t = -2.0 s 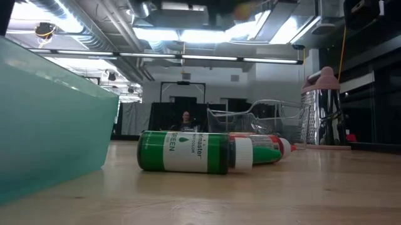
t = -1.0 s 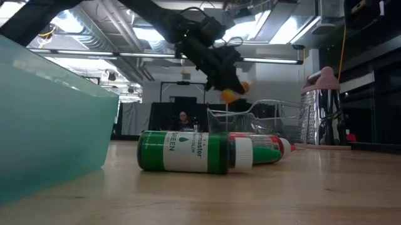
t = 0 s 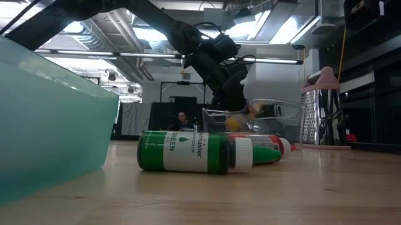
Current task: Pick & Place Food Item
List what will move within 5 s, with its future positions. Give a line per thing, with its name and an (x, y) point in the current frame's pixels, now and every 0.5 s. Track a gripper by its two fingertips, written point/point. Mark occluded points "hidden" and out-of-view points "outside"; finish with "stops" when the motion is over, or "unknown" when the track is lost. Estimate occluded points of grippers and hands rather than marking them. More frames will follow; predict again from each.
yellow food coloring bottle: (243, 119) (262, 136) (266, 139) stops
green food coloring bottle: (204, 153) (204, 153) (204, 153) (204, 153) (204, 153) (204, 153) (204, 153) (204, 153) (204, 153) (199, 153) (212, 153)
robot's left gripper: (244, 116)/(249, 114) (258, 106)/(264, 102) (289, 5)/outside outside outside (186, 44)/(188, 36) (190, 99)/(188, 97) (210, 109)/(209, 101) (212, 126)/(209, 115) (203, 154)/(202, 149) (213, 174)/(216, 174)

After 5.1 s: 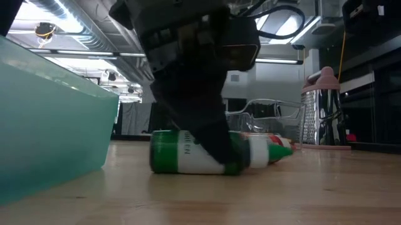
yellow food coloring bottle: (266, 139) (266, 139) (266, 139) (264, 139) (253, 139) (242, 139) stops
green food coloring bottle: (216, 153) (251, 45) (269, 20) (244, 71) (256, 103) (268, 135) (271, 141) stops
robot's left gripper: (222, 169)/(226, 167) (269, 41)/(274, 25) (280, 22)/(286, 15) (245, 71)/(248, 67) (261, 101)/(264, 97) (261, 113)/(266, 107) (262, 78)/(264, 72) (225, 105)/(228, 101) (243, 126)/(255, 117) (249, 133)/(264, 125) (275, 36)/(286, 24)

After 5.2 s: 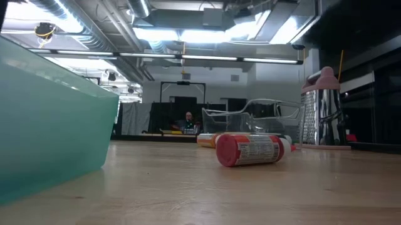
red food coloring bottle: (254, 149) (246, 150) (238, 151) (238, 151) (233, 151) (215, 140) (190, 123) (201, 73) (230, 74) (252, 100) hidden
robot's left gripper: outside outside outside outside outside outside outside outside outside outside (175, 20)/(176, 8)
robot's right gripper: (313, 17)/(302, 31) (303, 97)/(289, 102) (286, 142)/(272, 141) (267, 107)/(253, 109) (267, 141)/(252, 140) (259, 160)/(251, 160) (230, 135)/(227, 135) (228, 86)/(227, 86) (250, 59)/(251, 59) (271, 109)/(272, 109) (239, 78)/(242, 84)

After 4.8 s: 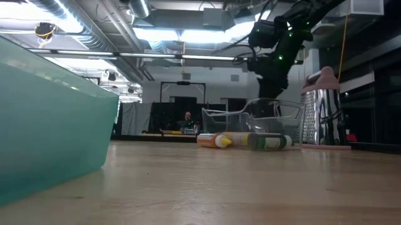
yellow food coloring bottle: (236, 139) (236, 139) (236, 139) (236, 139) (236, 139) (240, 140) (245, 140) stops
green food coloring bottle: (271, 141) (271, 141) (271, 141) (271, 141) (271, 141) (276, 142) (281, 142) stops
orange food coloring bottle: (213, 141) (213, 141) (213, 141) (213, 141) (213, 141) (212, 141) (211, 141) (205, 140) (198, 140) (182, 139) (183, 139)
robot's left gripper: outside (180, 77)/(182, 74) (207, 120)/(205, 129) (218, 127)/(213, 136) (227, 126)/(221, 135) (227, 131)/(220, 140) (238, 147)/(230, 156) (219, 151)/(212, 159) (210, 154)/(206, 159) (215, 150)/(214, 151) (235, 125)/(233, 131)
robot's right gripper: (258, 104)/(262, 105) (238, 2)/(237, 16) outside outside outside outside outside outside outside outside outside

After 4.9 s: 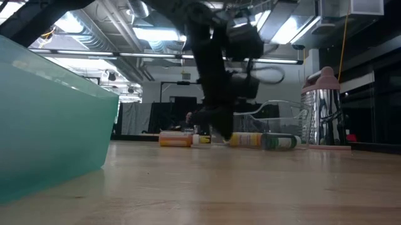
orange food coloring bottle: (183, 139) (183, 139) (183, 139) (181, 139) (178, 139) (177, 139) (185, 119) (230, 75) (248, 104) (246, 130) (245, 134)
robot's left gripper: (229, 137)/(227, 140) (197, 125)/(193, 131) (198, 128)/(193, 134) (197, 133)/(195, 136) (190, 150)/(188, 153) (187, 151)/(186, 153) (197, 132)/(196, 134) (244, 65)/(246, 63) (261, 88)/(264, 85) (266, 33)/(269, 23) outside

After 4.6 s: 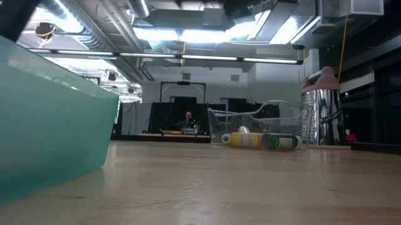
robot's left gripper: (263, 3)/outside outside outside outside outside outside (69, 13)/outside (25, 27)/outside (12, 55)/outside (4, 73)/outside (0, 53)/outside

